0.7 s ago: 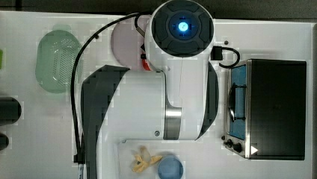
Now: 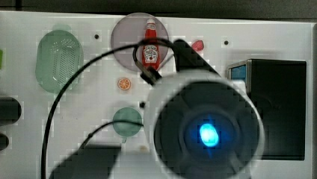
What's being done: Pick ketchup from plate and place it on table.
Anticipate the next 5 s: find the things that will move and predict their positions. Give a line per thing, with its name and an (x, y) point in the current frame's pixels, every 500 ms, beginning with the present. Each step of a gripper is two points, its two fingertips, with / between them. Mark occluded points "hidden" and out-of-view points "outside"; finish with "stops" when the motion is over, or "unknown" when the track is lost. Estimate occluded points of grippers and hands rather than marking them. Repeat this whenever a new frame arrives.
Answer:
red ketchup bottle: (151, 46) (151, 46) (151, 46) (151, 46) hidden hidden hidden hidden hidden hidden (194, 71)
gripper: (184, 106)/(156, 80) (170, 86)/(149, 70) (168, 77)/(146, 69) (168, 61)/(147, 56) (166, 54)/(146, 52) (165, 52)/(146, 51) (163, 50)/(149, 50) (162, 49)/(148, 49) (159, 49)/(144, 47) (179, 45)/(158, 40) (195, 83)/(177, 77)

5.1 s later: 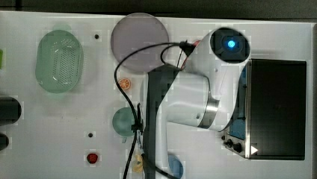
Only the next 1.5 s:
gripper: (193, 91)/(176, 85) (187, 104)/(172, 99) (182, 107)/(168, 102) (184, 106)/(165, 99)

